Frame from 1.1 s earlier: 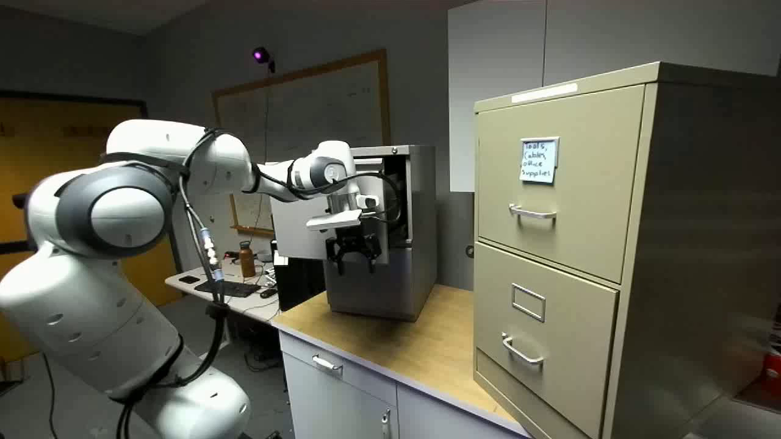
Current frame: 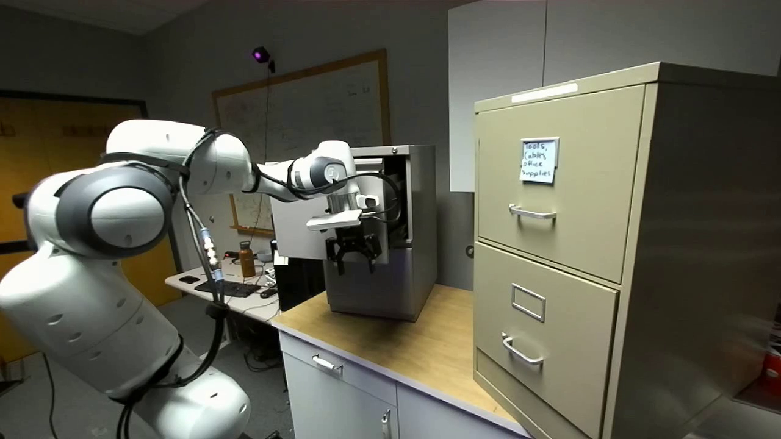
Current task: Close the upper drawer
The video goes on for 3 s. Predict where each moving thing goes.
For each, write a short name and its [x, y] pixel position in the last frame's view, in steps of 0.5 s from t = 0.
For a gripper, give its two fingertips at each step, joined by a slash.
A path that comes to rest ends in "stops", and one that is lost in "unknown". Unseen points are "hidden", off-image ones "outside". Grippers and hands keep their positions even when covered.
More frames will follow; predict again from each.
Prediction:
gray metal cabinet drawer: [334, 212] [334, 212] [334, 212] [336, 211] [343, 208] [354, 203] [360, 200]
gripper: [373, 272]/[344, 274] [373, 272]/[345, 274] [374, 259]/[350, 262] [367, 228]/[359, 229] [369, 209]/[369, 209] [381, 202]/[381, 202] [386, 196]/[386, 196]

